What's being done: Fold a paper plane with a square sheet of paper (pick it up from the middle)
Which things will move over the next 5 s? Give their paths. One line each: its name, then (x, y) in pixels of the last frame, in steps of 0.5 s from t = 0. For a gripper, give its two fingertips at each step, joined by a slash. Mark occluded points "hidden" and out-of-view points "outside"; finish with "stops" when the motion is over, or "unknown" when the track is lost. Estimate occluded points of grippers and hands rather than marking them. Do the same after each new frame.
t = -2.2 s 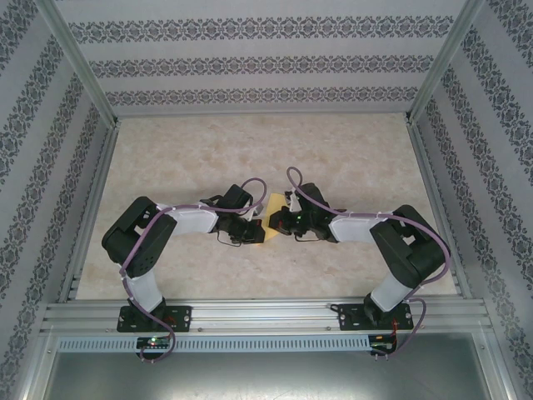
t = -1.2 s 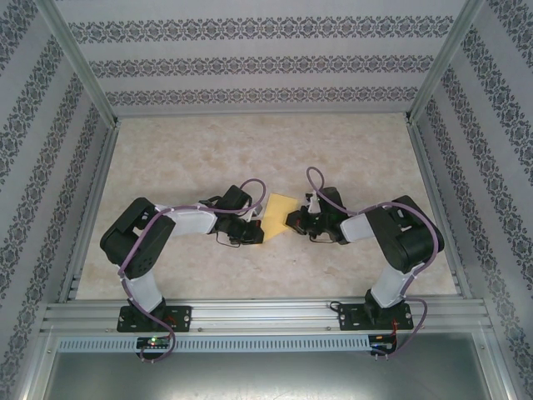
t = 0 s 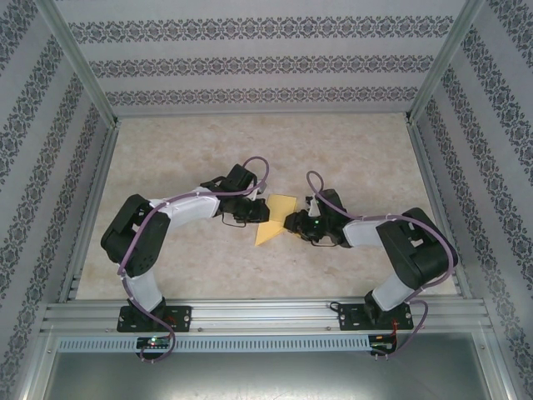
yellow paper sheet: (277, 217) (275, 217) (273, 218) (271, 218) (272, 217) (272, 216) (272, 216) (271, 216) (269, 216) (265, 216) (259, 218)
robot's left gripper: (266, 220)/(268, 219) (263, 224)/(265, 224) (262, 227)/(264, 227) (257, 225)/(264, 226) (258, 240)/(271, 246) (258, 234)/(270, 242) (257, 233)/(265, 239) (260, 235)/(262, 237) (258, 237)/(258, 238) (253, 238)/(254, 238) (246, 237)/(247, 237)
robot's right gripper: (283, 226)/(289, 230) (278, 221)/(283, 224) (275, 221)/(279, 223) (276, 223)/(276, 223) (276, 220)/(276, 220) (276, 220)/(276, 220) (275, 221)/(275, 221) (275, 220)/(275, 220) (276, 215)/(283, 220) (283, 209)/(291, 213) (266, 220)/(266, 220)

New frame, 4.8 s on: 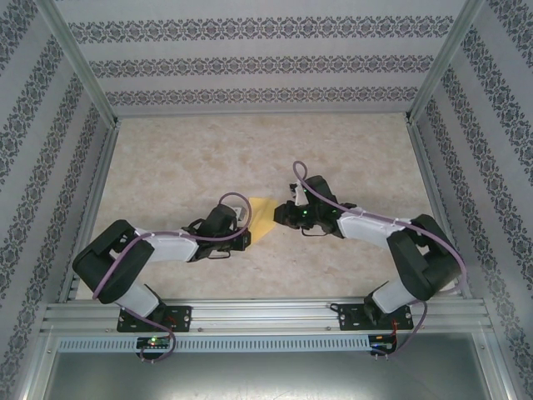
yellow paper sheet: (261, 217) (255, 218) (254, 218) stops
robot's left gripper: (249, 238)/(250, 238) (247, 236)/(247, 236) (246, 236)/(248, 235) (242, 241)/(243, 240) (243, 241)/(244, 241) (243, 241)/(244, 241) (243, 241)/(243, 241) (242, 243)/(243, 243) (241, 243)/(243, 242) (238, 248)/(240, 247) (239, 248)/(239, 248)
robot's right gripper: (273, 218)/(276, 219) (254, 218)/(254, 218) (248, 218)/(248, 218) (247, 218)/(247, 218) (247, 219)/(247, 219) stops

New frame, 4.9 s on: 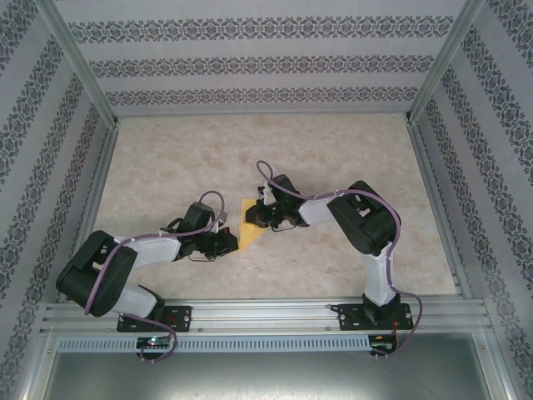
robot's left gripper: (239, 248)/(239, 248) (237, 252)/(238, 252) (236, 255)/(236, 255) (232, 239)/(236, 238) (245, 237)/(247, 236) (239, 248)/(240, 247) (240, 228)/(242, 227) (244, 243)/(246, 241) (240, 252)/(243, 251) (238, 255)/(240, 254) (233, 258)/(236, 257)

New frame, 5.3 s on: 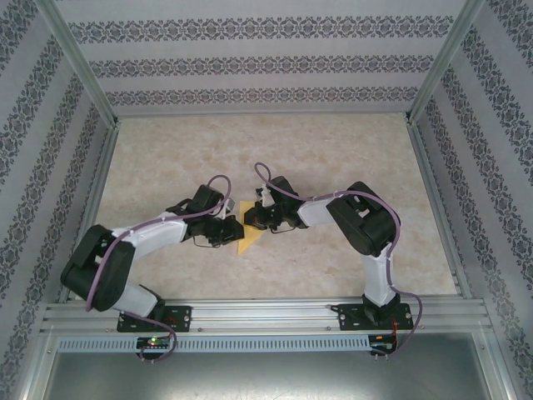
robot's left gripper: (242, 239)/(245, 238) (243, 251)/(246, 250) (235, 256)/(239, 255) (245, 238)/(247, 237) (244, 242)/(245, 242) stops
robot's right gripper: (244, 223)/(244, 223) (244, 223)/(244, 224) (244, 223)/(244, 224) (244, 223)/(244, 224) (244, 223)/(244, 224) (247, 224)/(247, 224) (253, 220)/(253, 220) (265, 205)/(265, 205) (248, 211)/(248, 211) (253, 214)/(253, 214) (257, 205)/(257, 205)

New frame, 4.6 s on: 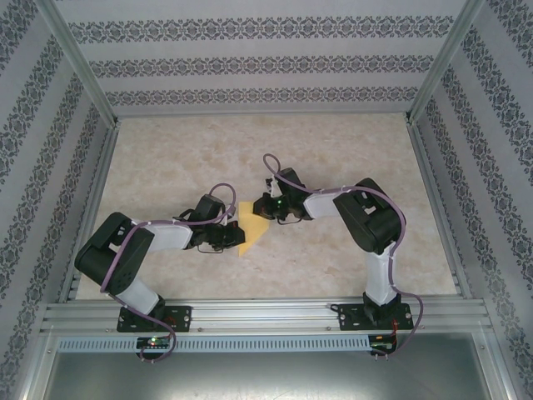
robot's right gripper: (254, 212)/(254, 212) (259, 203)/(259, 203) (261, 197)/(262, 197) (264, 189)/(265, 190) (250, 215)/(250, 215) (262, 196)/(262, 196) (254, 191)/(255, 191) (244, 216)/(244, 216) stops

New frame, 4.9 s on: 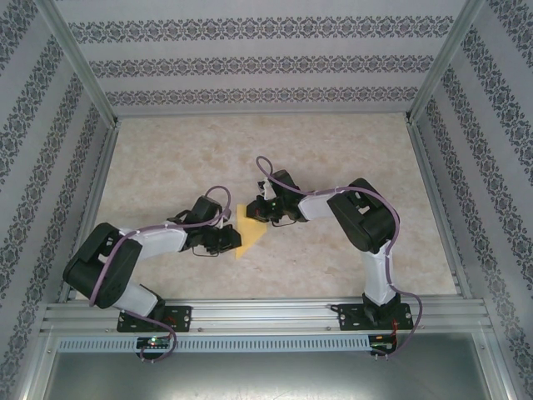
robot's left gripper: (239, 246)/(242, 245) (257, 217)/(259, 216) (244, 233)/(244, 233) (251, 232)/(252, 231) (253, 230)/(255, 229) (244, 247)/(246, 246) (236, 258)/(238, 257) (244, 227)/(246, 226) (241, 231)/(245, 230) stops
robot's right gripper: (247, 216)/(247, 216) (250, 212)/(250, 212) (250, 212)/(250, 212) (250, 212)/(250, 212) (249, 212)/(249, 212) (248, 213)/(248, 213) (248, 213)/(248, 213) (249, 210)/(250, 210) (268, 220)/(272, 222) (264, 224)/(269, 226) (266, 225)/(271, 228)

